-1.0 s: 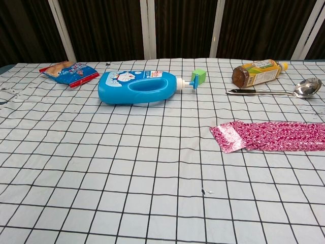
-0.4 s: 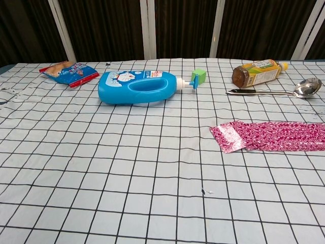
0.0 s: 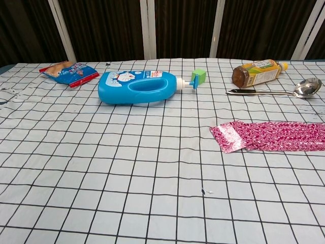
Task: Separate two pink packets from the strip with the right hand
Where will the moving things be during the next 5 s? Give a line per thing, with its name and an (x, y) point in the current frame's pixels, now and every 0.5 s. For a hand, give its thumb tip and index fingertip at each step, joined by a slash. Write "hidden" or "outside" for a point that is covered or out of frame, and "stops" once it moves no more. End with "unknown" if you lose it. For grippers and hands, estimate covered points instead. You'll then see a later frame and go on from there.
pink patterned packet: (227, 137) (227, 137) (227, 137) (227, 137) (227, 137) (227, 137) (226, 138) (216, 142) (204, 147) stops
right robot hand: outside outside (299, 134)/(260, 109) (266, 145)/(233, 122) (252, 149)/(223, 130) (251, 152)/(225, 138) (247, 151)/(223, 140) (236, 155)/(213, 145) (226, 154)/(204, 145) (238, 138)/(216, 129) (260, 143)/(238, 135)

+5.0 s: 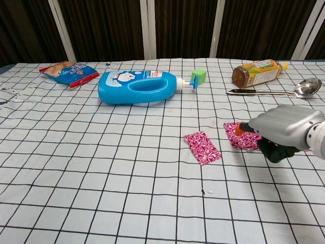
pink patterned packet: (242, 136) (242, 136) (244, 137) (243, 137) (243, 138) (243, 153) (249, 165) (264, 169) (270, 171) stops
right robot hand: (260, 142)/(238, 135) (262, 147)/(241, 141) (266, 151)/(243, 144) (262, 148)/(239, 142) (259, 148)/(237, 141) (262, 160)/(236, 151) (273, 173)/(243, 162) (288, 174)/(256, 163) (289, 139)/(253, 118) outside outside

